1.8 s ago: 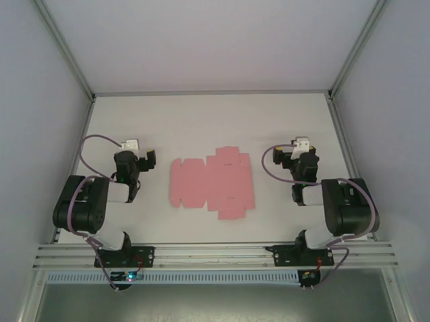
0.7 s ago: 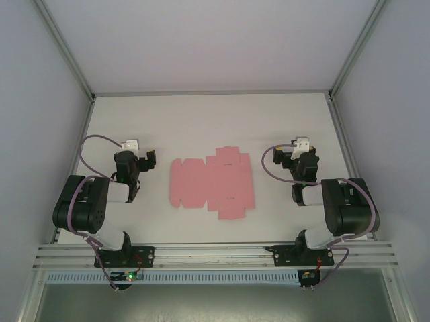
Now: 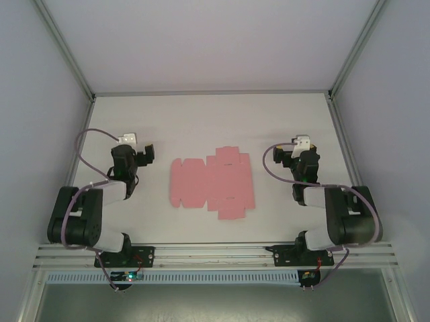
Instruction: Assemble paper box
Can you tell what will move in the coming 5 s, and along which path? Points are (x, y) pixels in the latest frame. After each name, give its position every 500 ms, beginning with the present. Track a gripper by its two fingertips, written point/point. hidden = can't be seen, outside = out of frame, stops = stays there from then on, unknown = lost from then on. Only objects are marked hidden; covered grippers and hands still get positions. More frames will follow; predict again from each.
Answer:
pink paper box: (215, 182) (215, 182) (215, 182) (213, 182) (213, 180) (214, 175) (213, 156) (208, 147) (206, 141) (205, 140) (208, 147)
robot's left gripper: (123, 146)/(146, 143) (130, 147)/(151, 140) (151, 166)/(169, 158) (170, 179)/(186, 172) (181, 176)/(193, 170) (189, 166)/(189, 166) (185, 152)/(186, 152) (175, 152)/(175, 152) (172, 149)/(172, 149) (169, 151)/(169, 151) (143, 159)/(162, 157)
robot's right gripper: (279, 144)/(303, 144) (264, 133)/(287, 135) (226, 165)/(243, 165) (225, 169)/(241, 170) (224, 167)/(240, 169) (228, 163)/(245, 165) (246, 148)/(262, 147) (244, 157)/(253, 149) (239, 150)/(241, 145) (238, 146)/(239, 145) (241, 142)/(241, 142)

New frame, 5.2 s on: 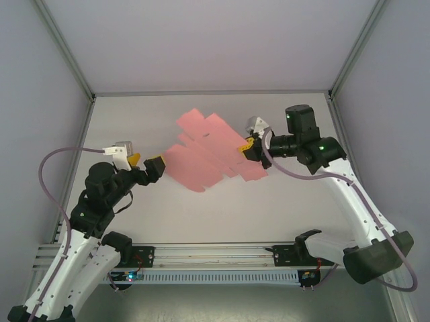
pink paper box: (210, 152) (218, 179) (216, 178) (214, 179) (211, 178) (207, 174) (204, 171) (203, 167) (200, 160) (195, 159) (188, 163)
robot's left gripper: (139, 154)/(161, 155) (166, 147)/(182, 163) (193, 141)/(198, 152) (196, 148)/(196, 148) (195, 149)/(195, 149) (195, 140)/(195, 141) (199, 133)/(199, 133) (199, 135)/(204, 137) (159, 135)/(186, 140) (141, 158)/(165, 157) (150, 152)/(171, 153)
robot's right gripper: (238, 150)/(239, 149) (233, 161)/(233, 160) (226, 155)/(226, 155) (226, 155)/(226, 154) (224, 151)/(224, 148) (223, 150)/(223, 150) (221, 149)/(221, 149) (221, 145)/(221, 145) (221, 141)/(221, 141) (218, 142)/(218, 142) (213, 149)/(213, 149)

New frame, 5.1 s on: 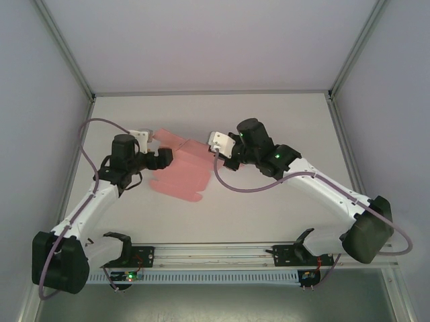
pink paper box: (187, 164) (188, 162) (189, 161) (191, 159) (194, 160) (200, 163) (206, 168) (209, 174) (213, 180) (215, 181) (215, 177)
robot's left gripper: (150, 149)/(170, 150) (161, 148)/(169, 151) (165, 151)/(169, 152) (168, 149)/(173, 151) (177, 149)/(177, 149) (187, 153)/(187, 153) (192, 157)/(193, 157) (167, 162)/(189, 168) (147, 170)/(172, 169) (139, 168)/(163, 163) (128, 168)/(150, 158)

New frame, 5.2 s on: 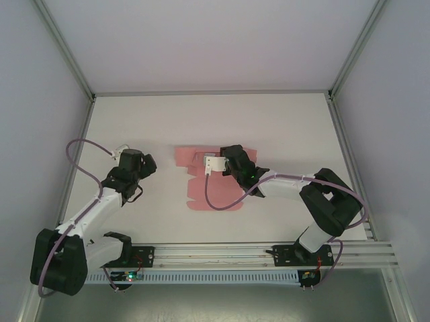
robot's left gripper: (125, 170)/(146, 159) (131, 148)/(150, 136) (162, 147)/(177, 142) (177, 154)/(188, 152) (186, 159)/(193, 159) (188, 160)/(188, 160) (194, 158)/(195, 158) (179, 161)/(196, 160) (146, 160)/(168, 153) (182, 164)/(194, 163) (185, 168)/(197, 169)

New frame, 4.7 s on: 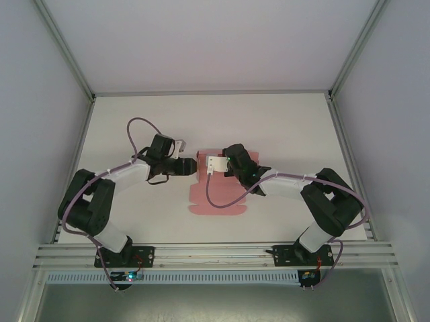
pink paper box: (220, 180) (220, 180) (217, 182) (217, 191) (216, 196) (215, 196) (213, 193) (212, 191) (209, 186) (204, 179) (200, 181)
robot's left gripper: (184, 166)/(196, 166) (188, 165)/(199, 167) (189, 170)/(199, 173) (189, 177)/(198, 181) (192, 181)/(199, 186) (192, 174)/(197, 177) (194, 168)/(196, 168) (194, 165)/(196, 166) (192, 164)/(193, 164) (183, 153)/(185, 154) (176, 157)/(178, 158)
robot's right gripper: (223, 153)/(223, 153) (222, 152)/(222, 152) (217, 158)/(217, 157) (218, 166)/(218, 166) (217, 176)/(217, 175) (217, 175)/(217, 175) (217, 173)/(217, 172) (217, 170)/(217, 170) (220, 173)/(222, 164) (224, 170)/(243, 146) (229, 146)/(251, 128)

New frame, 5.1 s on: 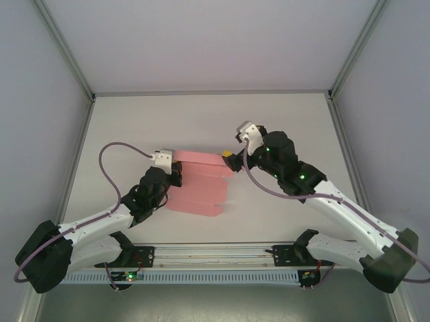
pink paper box: (199, 182) (199, 182) (199, 182) (201, 177) (200, 172) (198, 166) (199, 165) (201, 166) (202, 166) (200, 162) (202, 160)
robot's left gripper: (176, 157)/(177, 157) (176, 158)/(178, 158) (177, 158)/(179, 159) (178, 157)/(180, 158) (173, 156)/(175, 156) (168, 148)/(170, 148) (173, 149)/(174, 149) (178, 152)/(179, 152) (179, 151)/(180, 151) (176, 149)/(177, 149) (175, 146)/(176, 146)
robot's right gripper: (225, 150)/(246, 132) (221, 162)/(239, 143) (215, 161)/(231, 142) (215, 148)/(235, 134) (227, 143)/(248, 128) (246, 152)/(268, 145) (235, 151)/(253, 144) (230, 152)/(246, 143) (220, 155)/(237, 146) (214, 150)/(234, 143) (222, 145)/(244, 137)

